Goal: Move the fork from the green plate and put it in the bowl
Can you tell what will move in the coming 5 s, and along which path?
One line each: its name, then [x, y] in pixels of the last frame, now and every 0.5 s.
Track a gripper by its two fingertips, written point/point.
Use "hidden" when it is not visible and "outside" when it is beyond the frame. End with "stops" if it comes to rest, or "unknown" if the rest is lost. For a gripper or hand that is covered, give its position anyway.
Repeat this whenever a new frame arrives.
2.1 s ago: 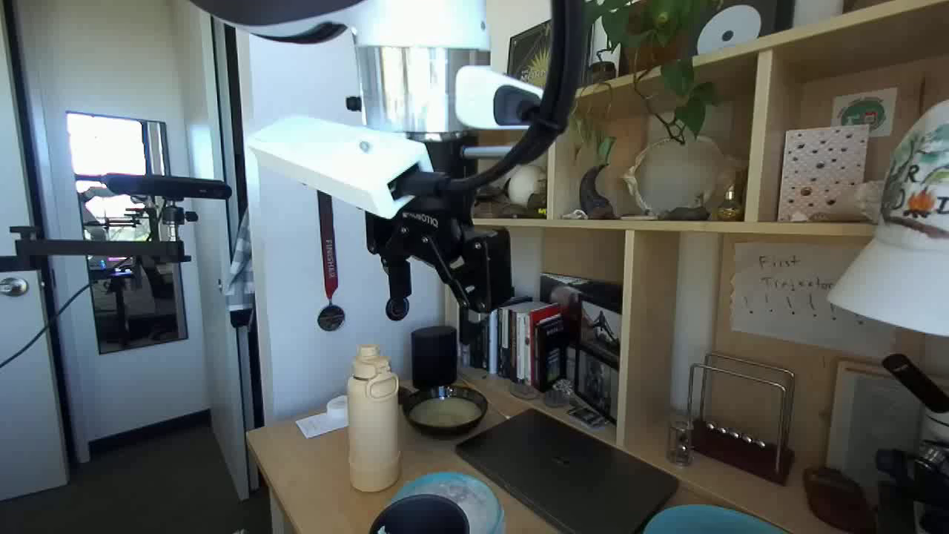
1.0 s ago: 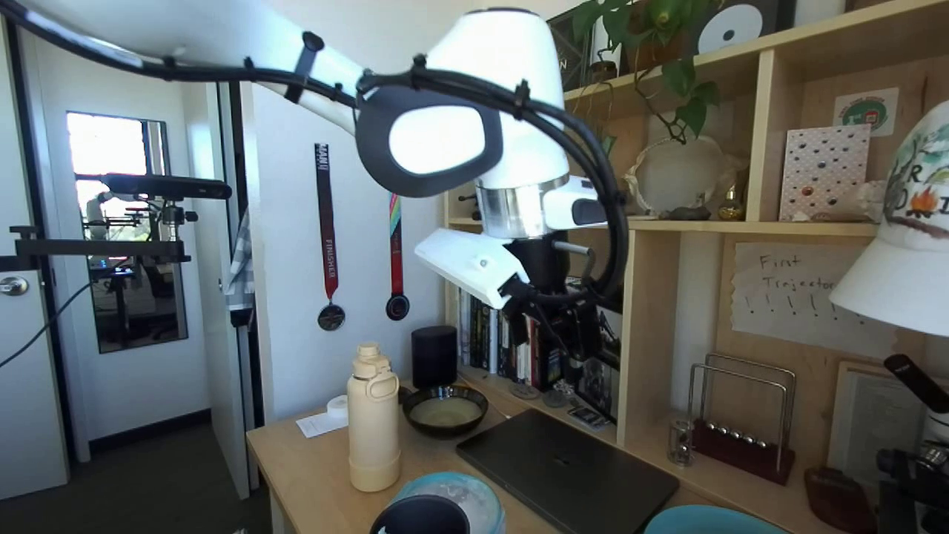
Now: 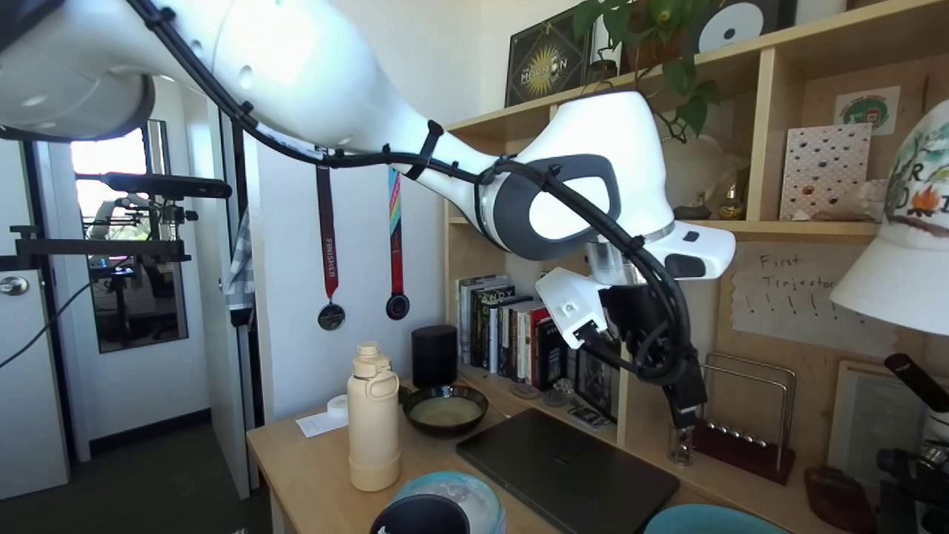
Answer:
gripper: [686, 425]/[647, 380] [695, 490]/[673, 435] [696, 531]/[703, 480] [710, 527]/[741, 488] outside/[771, 533] outside outside outside outside outside outside

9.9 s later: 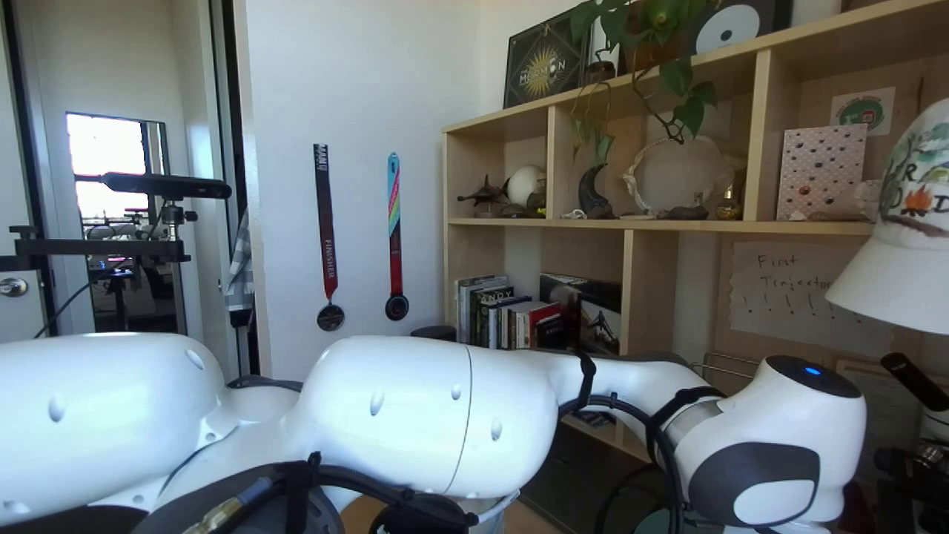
metal fork: hidden hidden hidden hidden hidden hidden hidden hidden hidden [659, 498] [618, 467]
gripper: outside outside outside outside outside outside outside outside [715, 532]/[718, 532] [685, 493]/[687, 493] [646, 470]/[647, 469]

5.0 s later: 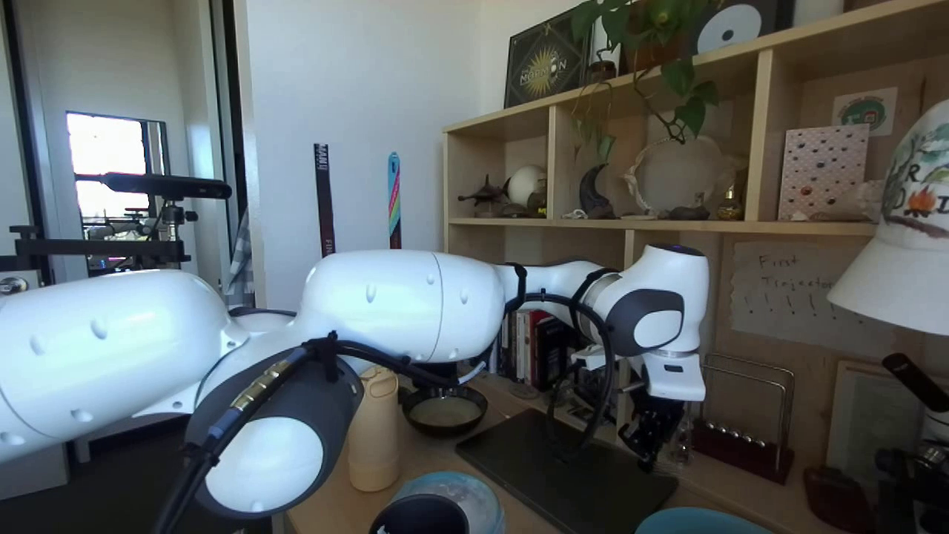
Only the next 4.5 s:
metal fork: [618, 467] [582, 449] [555, 439] [522, 427] [500, 420] [484, 412] [467, 406] [460, 409] [459, 416] [458, 418]
gripper: [646, 470]/[647, 469] [614, 449]/[615, 448] [588, 438]/[589, 437] [553, 427]/[554, 426] [531, 418]/[531, 417] [513, 420]/[514, 419] [495, 411]/[495, 410] [493, 410]/[493, 409] [493, 420]/[495, 407] [499, 423]/[503, 401]

